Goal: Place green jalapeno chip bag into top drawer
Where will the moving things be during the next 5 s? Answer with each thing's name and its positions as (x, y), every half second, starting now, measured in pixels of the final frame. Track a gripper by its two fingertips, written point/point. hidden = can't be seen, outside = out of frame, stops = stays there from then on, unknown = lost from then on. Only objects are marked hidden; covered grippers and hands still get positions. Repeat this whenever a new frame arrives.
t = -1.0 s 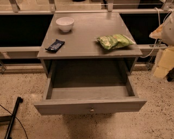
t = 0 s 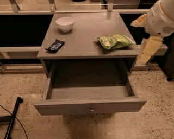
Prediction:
green jalapeno chip bag: (116, 42) (116, 42) (116, 42) (116, 42) (115, 41) (115, 41) (115, 41) (115, 42) (115, 42) (116, 43) (112, 47)
robot gripper with yellow fingers: (131, 24)/(139, 64) (130, 24)/(139, 64) (124, 23)/(131, 61) (116, 25)/(122, 59) (113, 29)/(117, 57) (112, 34)/(115, 55) (111, 39)/(113, 53) (111, 41)/(112, 50) (110, 43)/(110, 46) (111, 40)/(111, 42) (107, 42)/(107, 44)

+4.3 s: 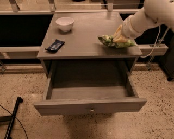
green jalapeno chip bag: (117, 42) (113, 46) (110, 50) (105, 55) (96, 61) (97, 66) (99, 75) (102, 82) (102, 84) (101, 90) (101, 92)
robot gripper with yellow fingers: (112, 39)/(113, 41) (108, 41)/(109, 43) (105, 43)/(105, 45) (99, 46)/(99, 49) (91, 53)/(91, 56) (92, 58)/(92, 62) (95, 68)/(95, 71) (98, 76)/(98, 79) (98, 78)/(98, 81) (95, 69)/(103, 90) (96, 62)/(109, 94)

